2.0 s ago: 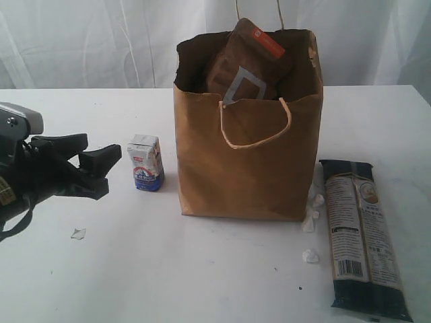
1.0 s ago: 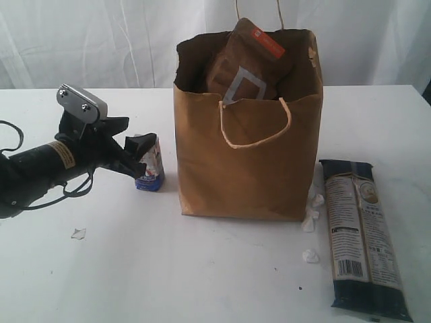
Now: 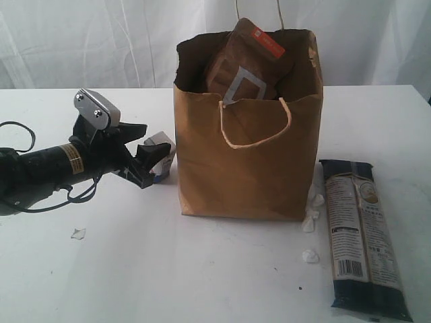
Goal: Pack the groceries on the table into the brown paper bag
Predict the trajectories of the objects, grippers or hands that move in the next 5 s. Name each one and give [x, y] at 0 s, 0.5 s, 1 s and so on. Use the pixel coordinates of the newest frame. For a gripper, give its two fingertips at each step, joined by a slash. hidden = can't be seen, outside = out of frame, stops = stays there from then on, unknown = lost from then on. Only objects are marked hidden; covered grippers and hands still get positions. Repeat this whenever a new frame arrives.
small white and blue carton: [160, 156] [159, 164] [159, 175] [159, 175] [159, 175] [159, 175] [152, 176] [127, 128] [95, 61] [167, 11] [237, 13]
robot's left gripper: [148, 130]/[174, 146] [151, 132]/[176, 151] [137, 114]/[165, 130] [78, 139]/[114, 136] [134, 162]/[172, 141] [144, 170]/[178, 151] [145, 170]/[171, 161] [128, 173]/[156, 168] [88, 117]/[122, 118] outside outside

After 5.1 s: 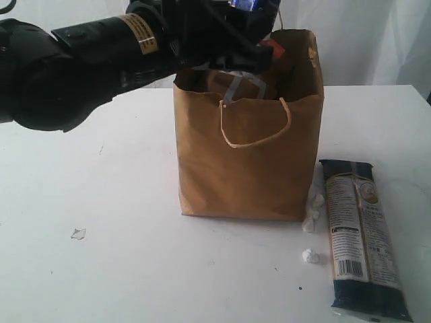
small white and blue carton: [248, 15] [244, 84] hidden hidden hidden hidden hidden hidden hidden hidden hidden
robot's left gripper: [237, 3]/[277, 8] [223, 31]/[278, 42] [201, 7]/[256, 31] [153, 23]/[156, 25] [110, 27]/[113, 29] outside outside outside outside outside outside

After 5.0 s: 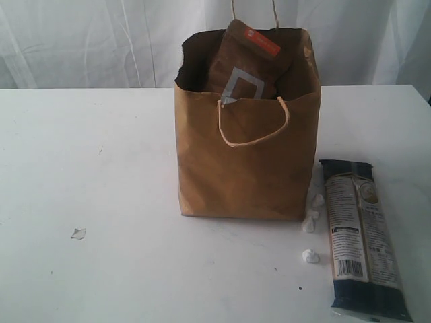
robot's right gripper: outside outside outside outside outside [388, 88]/[388, 88] [390, 92]/[390, 92] [408, 123]/[408, 123] [373, 136]/[381, 135] [359, 148]/[400, 142] [343, 157]/[396, 153]

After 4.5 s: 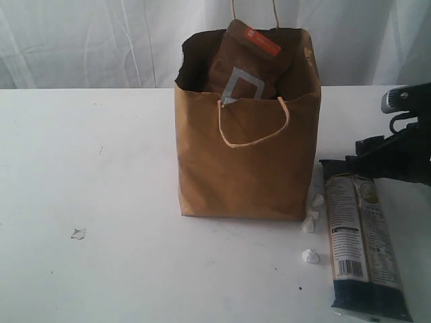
long dark blue spaghetti packet: [360, 239] [360, 239] [360, 239] [360, 239] [360, 239] [368, 244] [395, 248] [385, 245] [379, 247] [376, 249] [396, 243]
robot's right gripper: [359, 148]/[400, 142] [343, 157]/[396, 153] [340, 175]/[394, 175] [331, 212]/[381, 213] [327, 219]/[374, 221] [344, 221]/[365, 220] [387, 218]/[390, 217] [381, 211]/[391, 210] [335, 223]/[385, 213] [333, 228]/[379, 219] [369, 229]/[378, 227]

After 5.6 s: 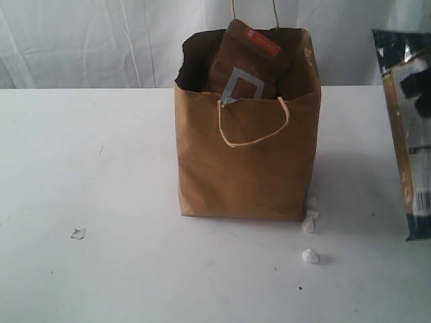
long dark blue spaghetti packet: [418, 133] hidden hidden hidden [275, 10] [274, 29] [274, 60] [282, 112] [284, 126] stops
robot's right gripper: [420, 108]/[426, 107] outside outside outside outside outside [271, 32]/[273, 32] [264, 36]/[275, 36] outside outside [354, 194]/[355, 193]

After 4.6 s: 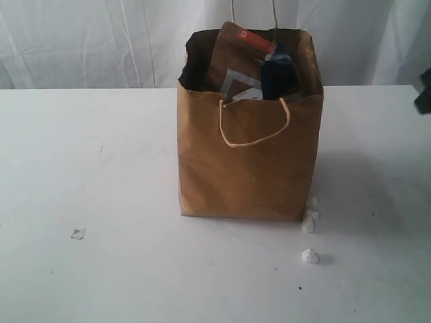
small white garlic-like lump: [310, 256] hidden hidden hidden hidden [319, 270] [320, 271] [322, 272] hidden hidden [300, 265]
robot's right gripper: [418, 106]/[418, 106] [335, 215]/[342, 208] [295, 271]/[309, 247] [299, 273]/[310, 252] [302, 266]/[309, 254] [317, 272]/[320, 269] [331, 269]/[334, 266] [313, 264]/[329, 250] [304, 279]/[321, 262] [320, 286]/[325, 280] [298, 267]/[303, 263]

